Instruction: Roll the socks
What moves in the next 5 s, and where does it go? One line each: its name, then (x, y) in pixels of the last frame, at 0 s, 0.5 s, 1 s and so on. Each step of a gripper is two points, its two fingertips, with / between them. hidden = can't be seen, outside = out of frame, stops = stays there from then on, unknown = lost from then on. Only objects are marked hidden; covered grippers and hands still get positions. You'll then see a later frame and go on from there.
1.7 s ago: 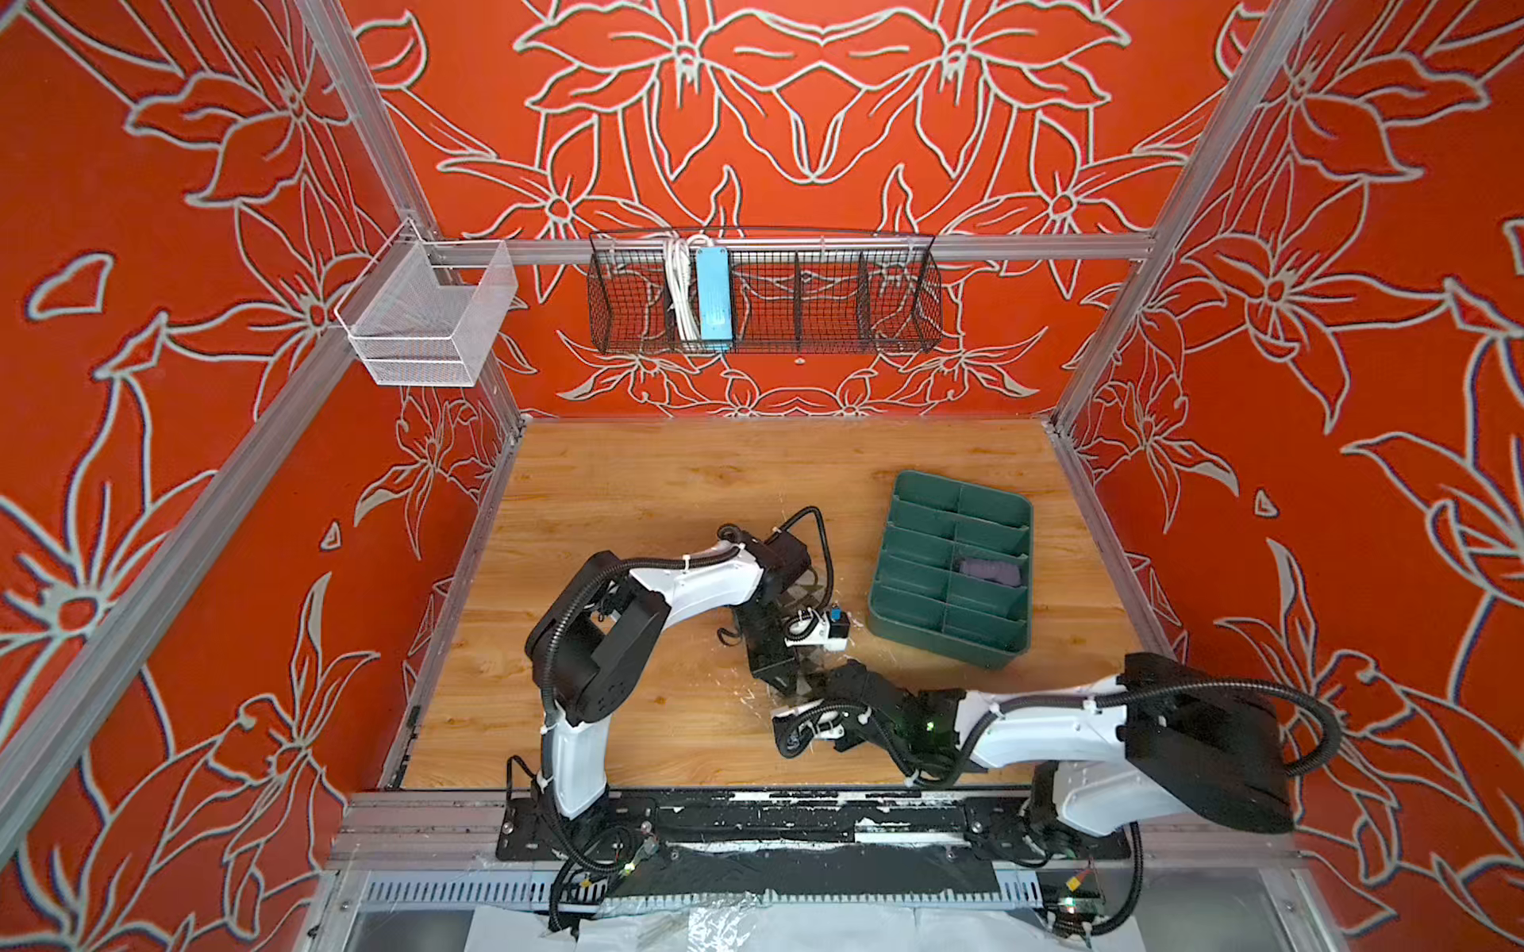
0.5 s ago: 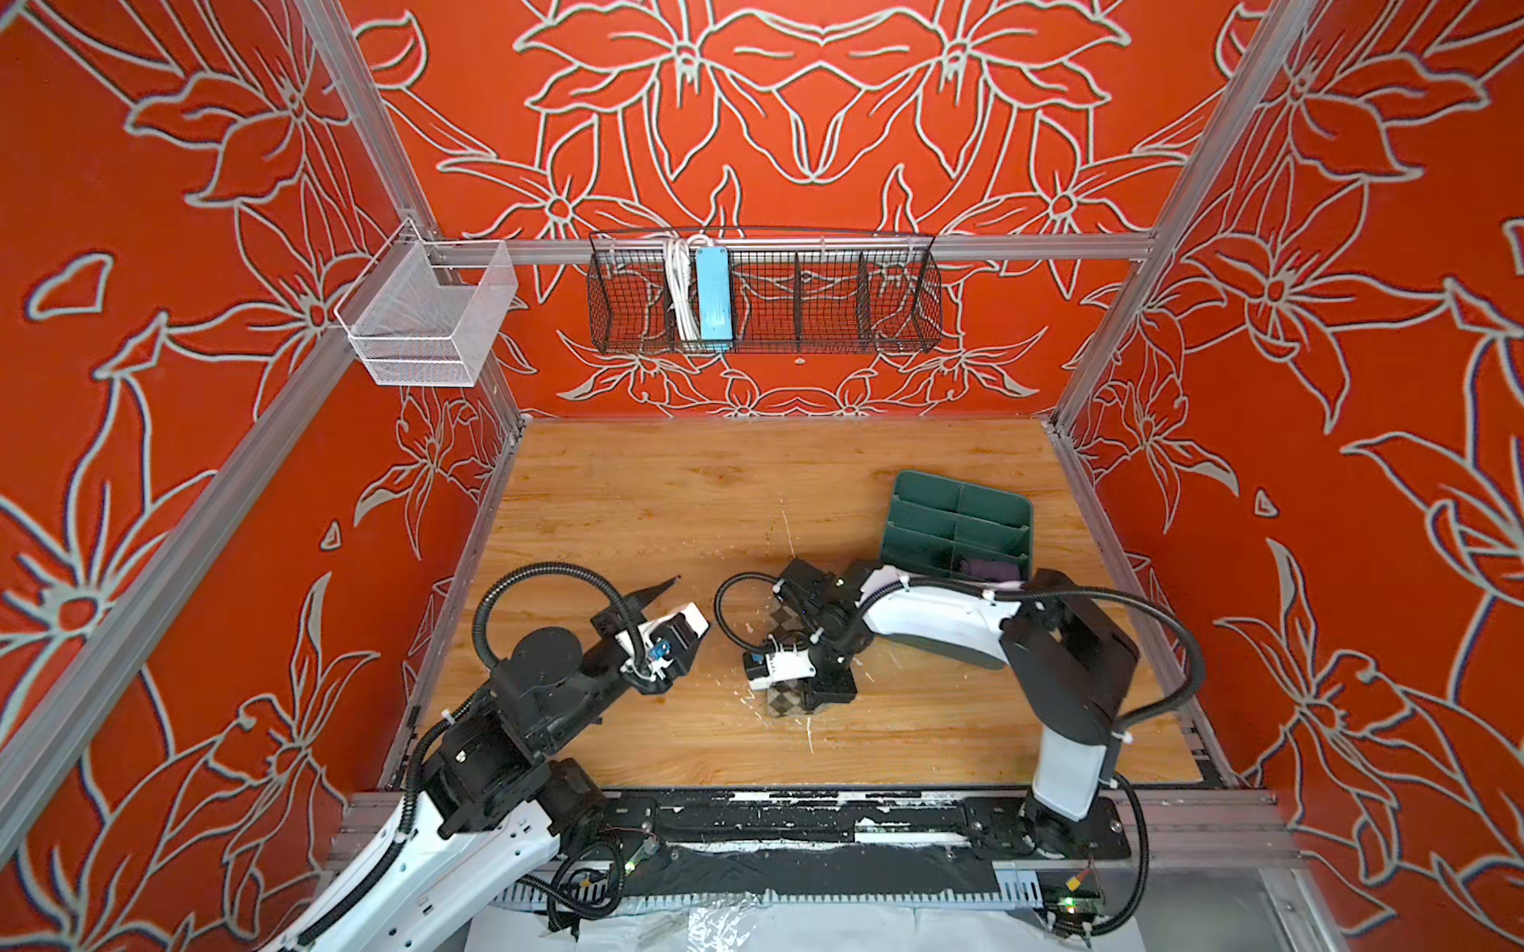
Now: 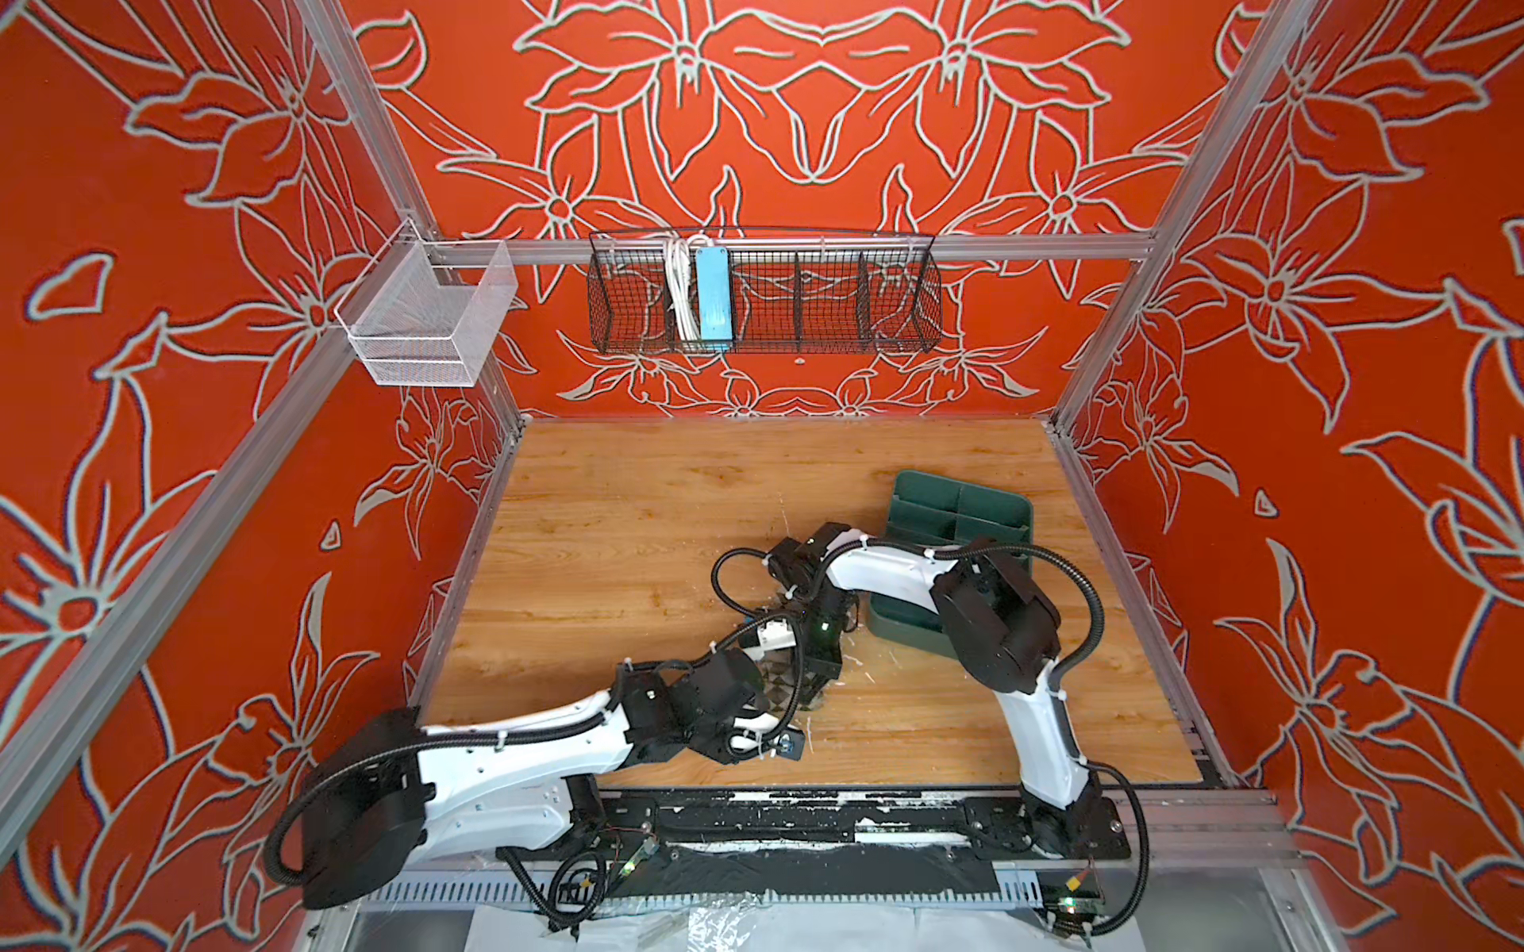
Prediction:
left gripper: (774, 681)/(791, 697) (795, 676)/(807, 693) (800, 678)/(811, 689) (783, 690)/(796, 686) (774, 691)/(787, 683) (769, 682)/(781, 676) (738, 616)/(755, 636) (698, 577)/(724, 619) (785, 659)/(799, 674) stops
right gripper: (803, 695)/(814, 690) (816, 682)/(828, 677) (829, 678)/(837, 665) (842, 688)/(841, 654) (803, 693)/(810, 667) (779, 690)/(786, 672) (782, 693)/(790, 679) (791, 688)/(804, 683) (794, 675)/(808, 670) (820, 645)/(833, 637) (881, 574)/(891, 559)

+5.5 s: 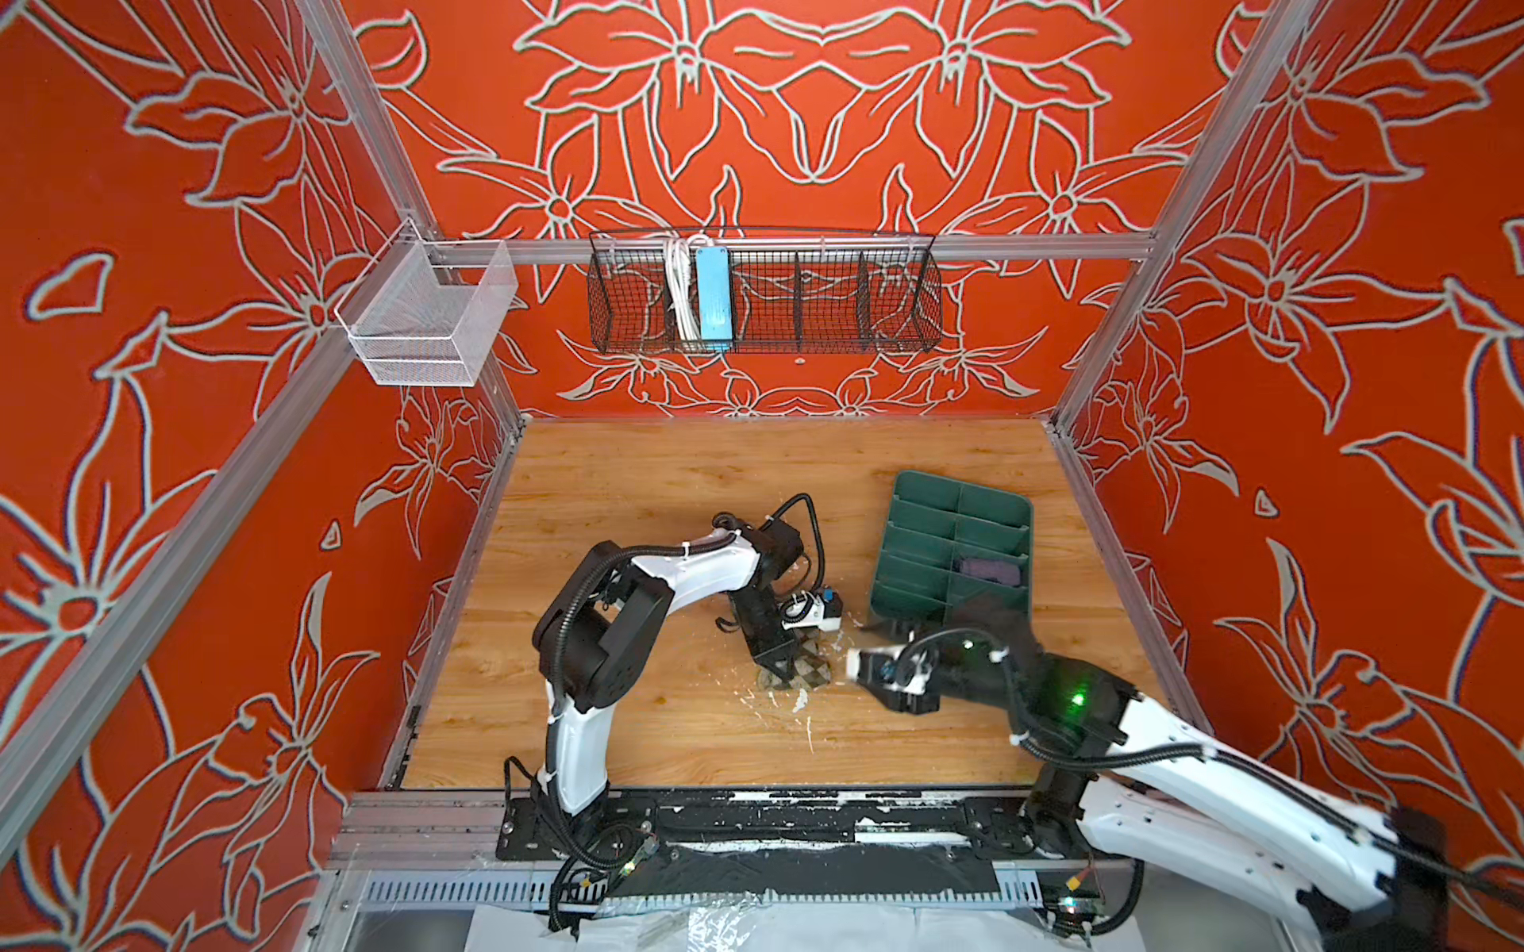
left gripper: (781, 681)/(793, 674) (781, 681)/(793, 674) (776, 676)/(788, 669) (727, 621)/(757, 634) (659, 546)/(718, 594) (761, 646)/(784, 672) (808, 663)/(821, 678) (809, 665)/(819, 680) (798, 687)/(814, 690) stops
right gripper: (857, 676)/(860, 626) (807, 685)/(814, 662) (788, 674)/(798, 657) (788, 680)/(797, 666) (805, 697)/(817, 688) (817, 672)/(829, 666) (831, 651)/(844, 646) (833, 607)/(852, 601) (864, 605)/(876, 573) (854, 662)/(864, 630) (827, 687)/(837, 666)

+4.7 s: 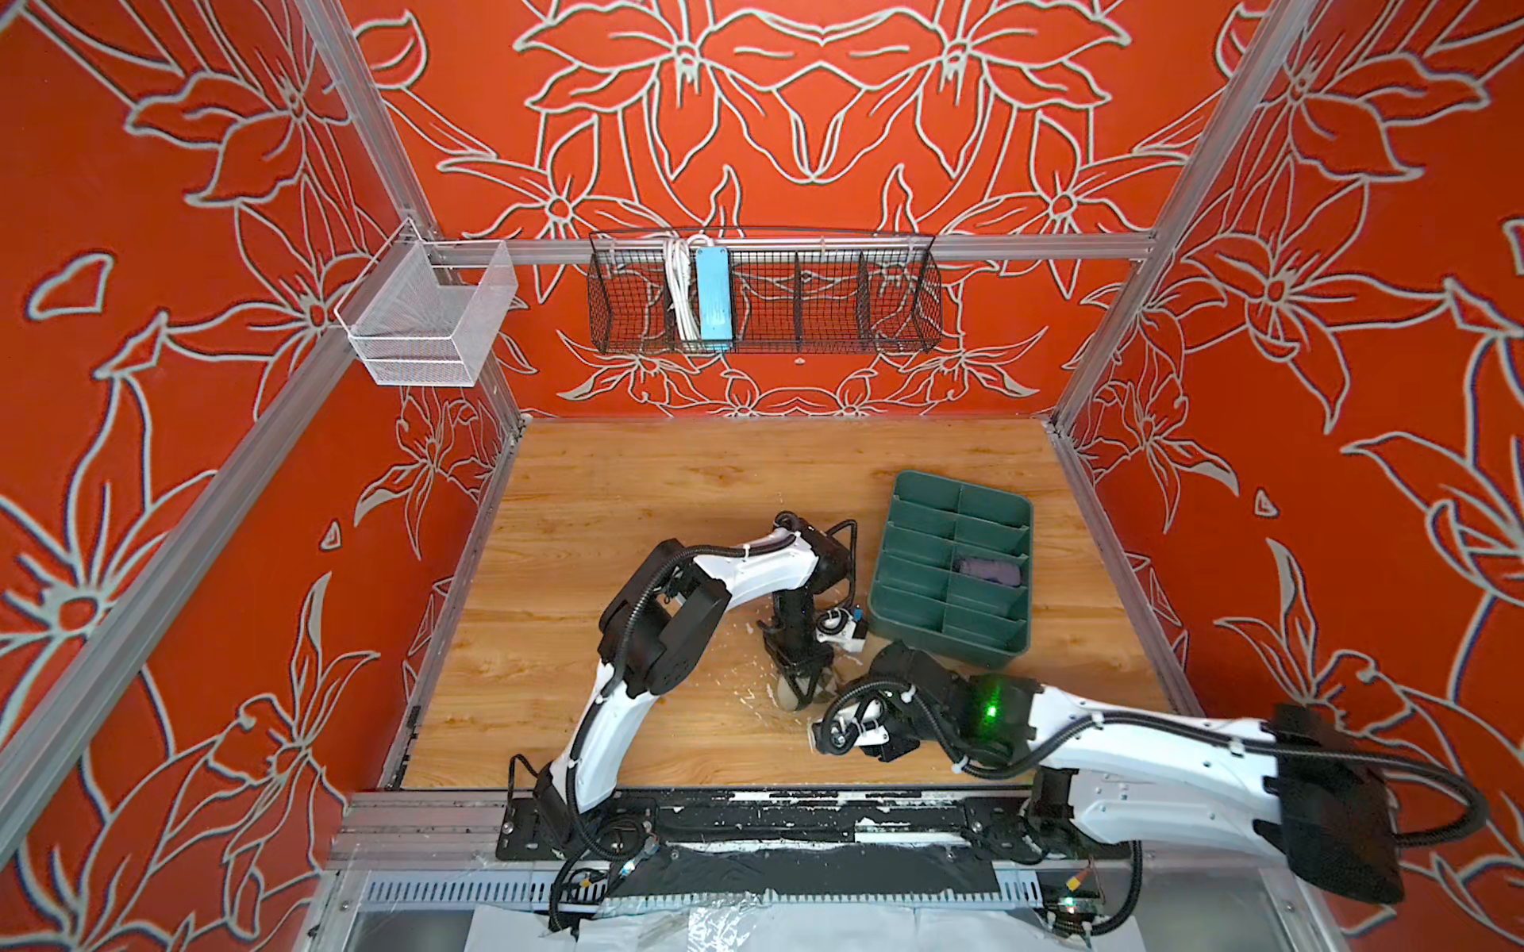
left gripper: (798, 697)/(810, 693) (794, 689)/(806, 684) (785, 685)/(798, 693) (771, 684)/(786, 715) (758, 683)/(774, 736) (801, 675)/(813, 700) (821, 670)/(832, 684) (810, 677)/(820, 682) (793, 688)/(803, 681) (791, 682)/(803, 675) (783, 673)/(795, 666)
right gripper: (838, 697)/(848, 674) (819, 680)/(829, 662) (813, 676)/(823, 661) (813, 680)/(824, 669) (814, 685)/(826, 677) (818, 680)/(830, 674) (842, 663)/(856, 656) (864, 671)/(868, 649) (883, 685)/(876, 645) (830, 672)/(835, 649) (804, 661)/(813, 644)

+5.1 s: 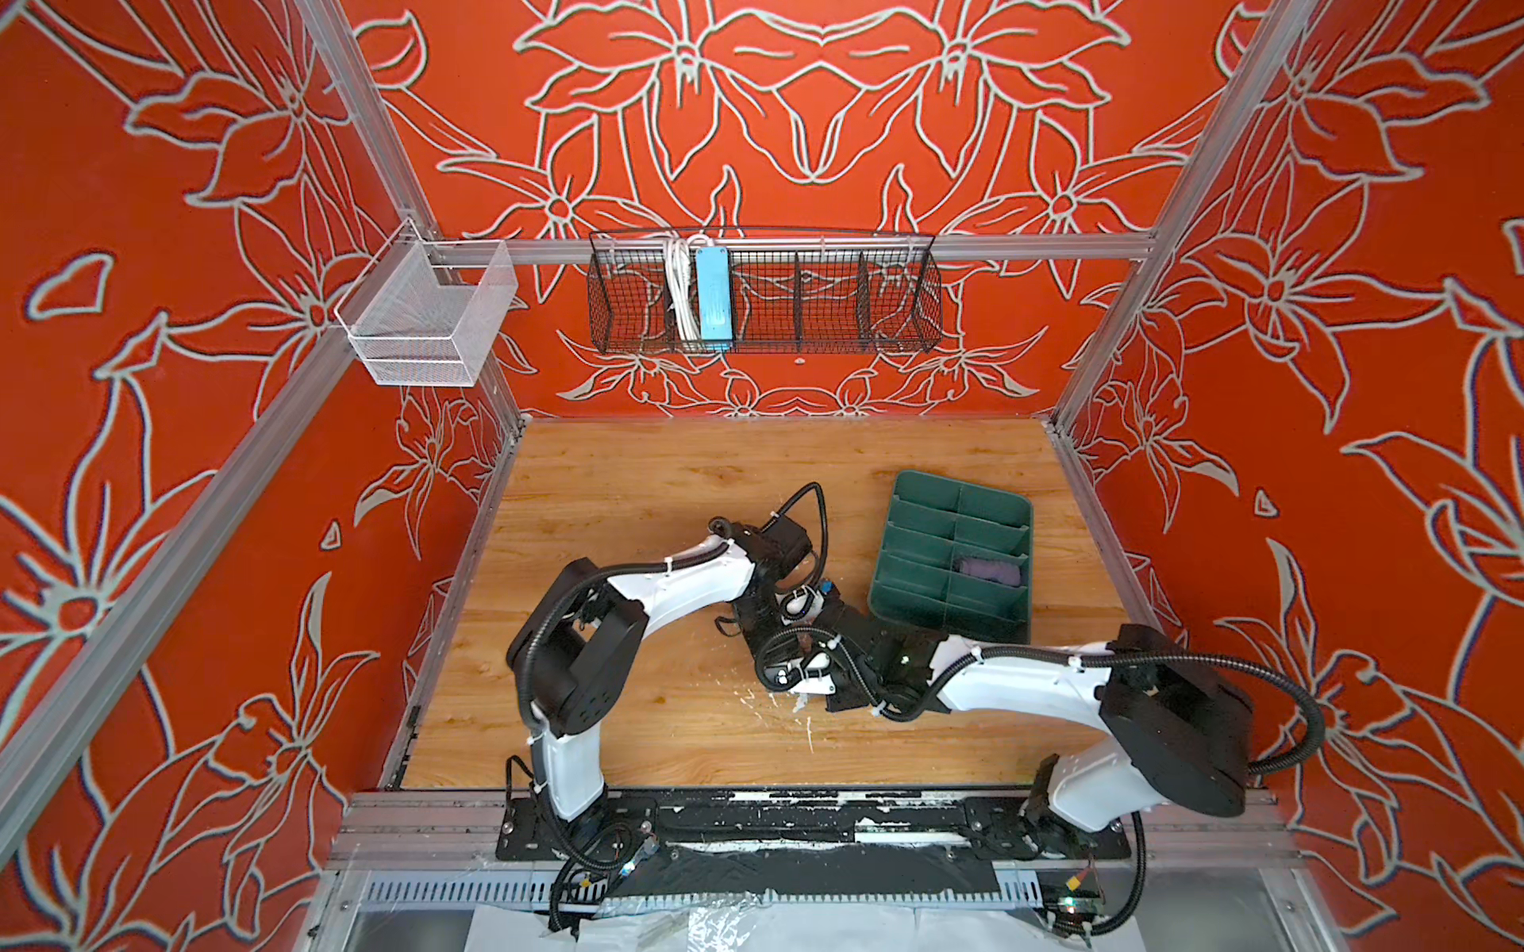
left gripper: (781, 671)/(793, 664) (714, 595)/(731, 619) (748, 617)/(763, 637) (782, 639)/(796, 656) (809, 657)/(821, 672) (808, 659)/(820, 673) (795, 672)/(807, 674) (786, 681)/(798, 674) (782, 677)/(794, 669) (776, 671)/(788, 664) (770, 665)/(785, 656)
right gripper: (800, 659)/(810, 643) (810, 681)/(819, 669) (816, 673)/(828, 664) (823, 665)/(836, 659) (831, 656)/(846, 651) (845, 641)/(861, 634) (863, 634)/(886, 601) (852, 681)/(861, 635) (817, 682)/(823, 654) (796, 662)/(806, 646) (791, 657)/(800, 641)

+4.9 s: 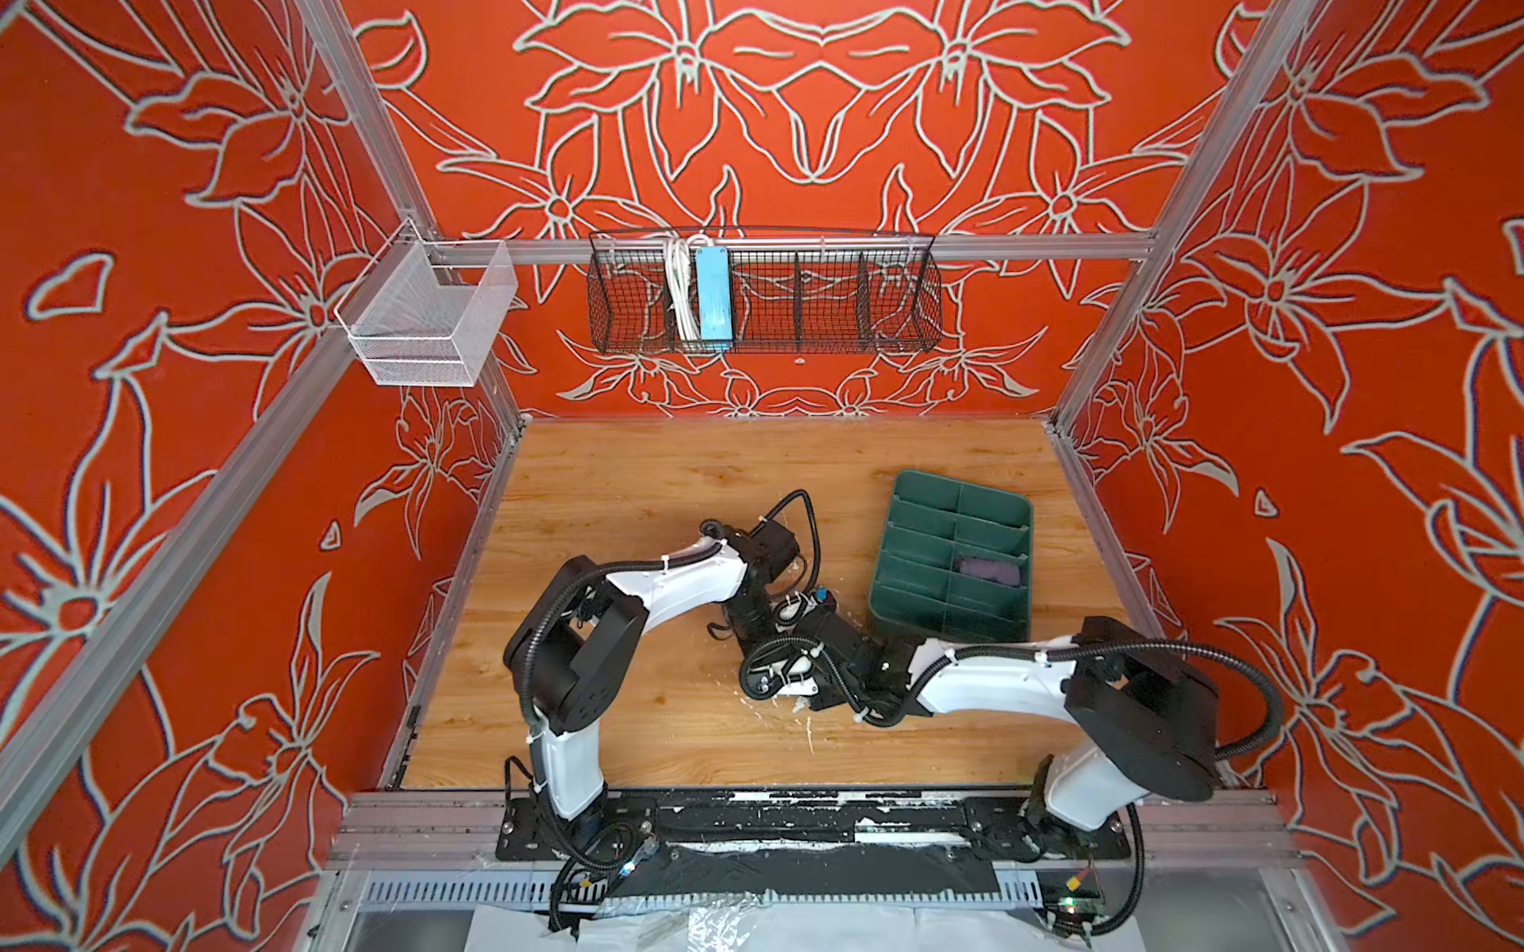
beige patterned sock: hidden (805, 643) hidden hidden hidden (886, 578) (833, 564) (770, 552) stops
green divided tray: (952, 566) (952, 566) (952, 566) (951, 568) (944, 577) (936, 587) (882, 575) (817, 560) (802, 561) stops
purple rolled sock: (988, 571) (988, 571) hidden hidden hidden (967, 585) (915, 571) (851, 554) (835, 554) stops
left gripper: (771, 666)/(783, 659) (762, 658)/(786, 645) (744, 626)/(772, 623) (731, 583)/(757, 597) (730, 583)/(756, 597) (729, 583)/(755, 597) (719, 574)/(745, 589) (702, 564)/(728, 578) stops
right gripper: (788, 659)/(798, 643) (811, 650)/(821, 634) (869, 614)/(879, 601) (906, 568)/(918, 559) (901, 576)/(913, 568) (895, 585)/(907, 577) (842, 573)/(853, 567) (778, 562)/(790, 557) stops

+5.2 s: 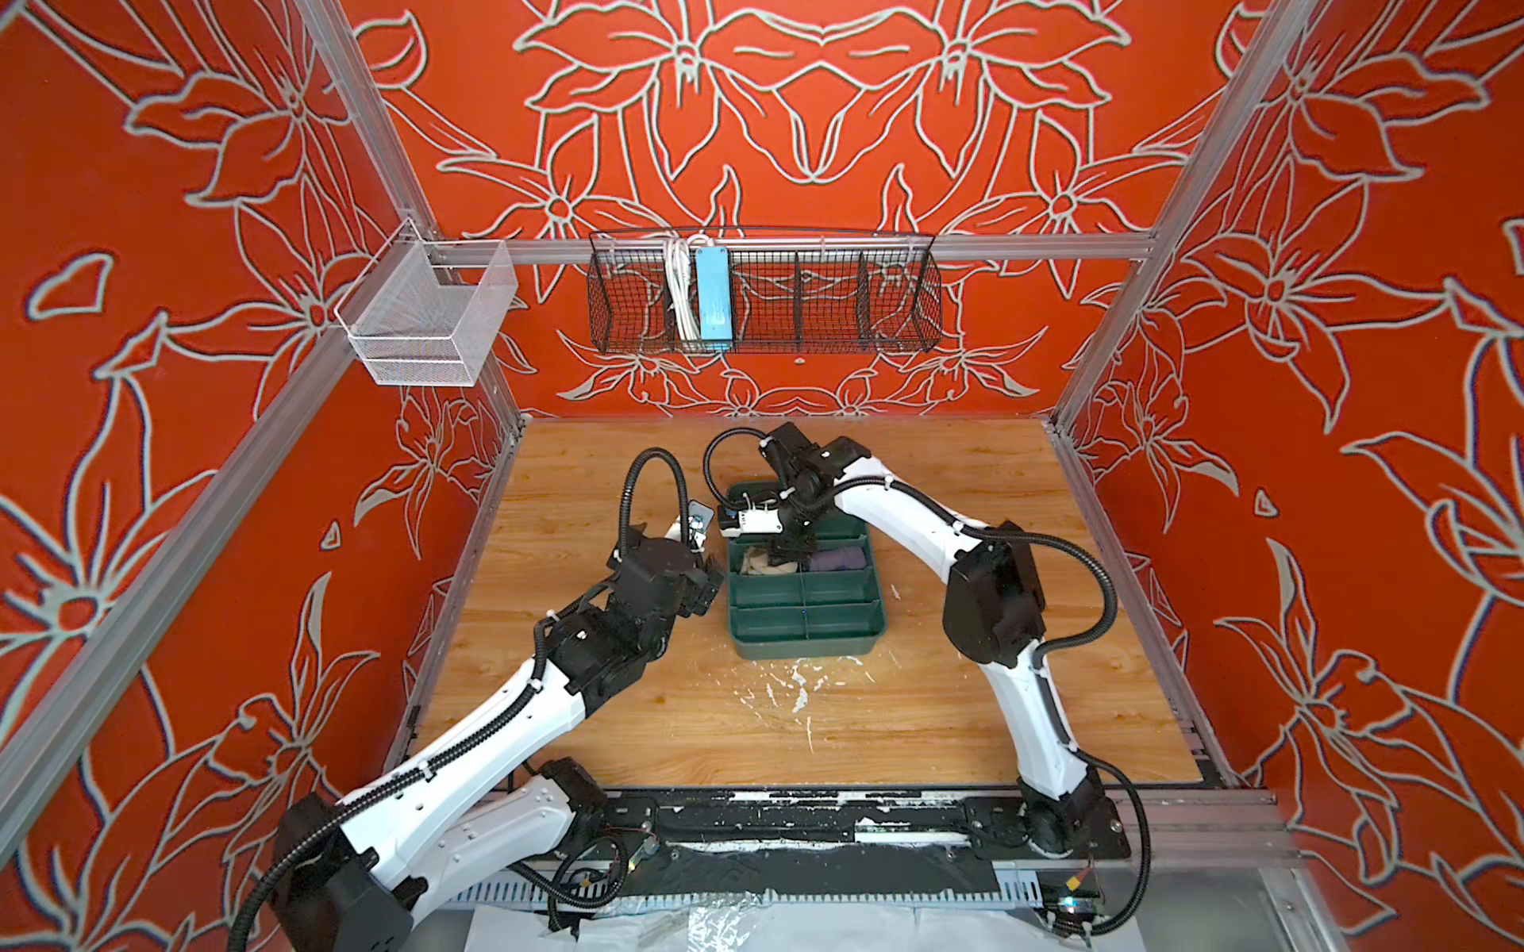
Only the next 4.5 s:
left gripper: (695, 562)/(721, 576) (695, 562)/(721, 576) (682, 552)/(709, 564) (628, 517)/(656, 522) (615, 542)/(640, 549) (608, 563)/(629, 570) (625, 567)/(641, 567) (638, 571)/(650, 564) stops
right gripper: (771, 562)/(788, 559) (764, 575)/(782, 573) (773, 559)/(793, 555) (823, 509)/(846, 495) (913, 557)/(930, 532) (982, 595)/(993, 562) (963, 596)/(968, 562) (949, 597)/(949, 561) stops

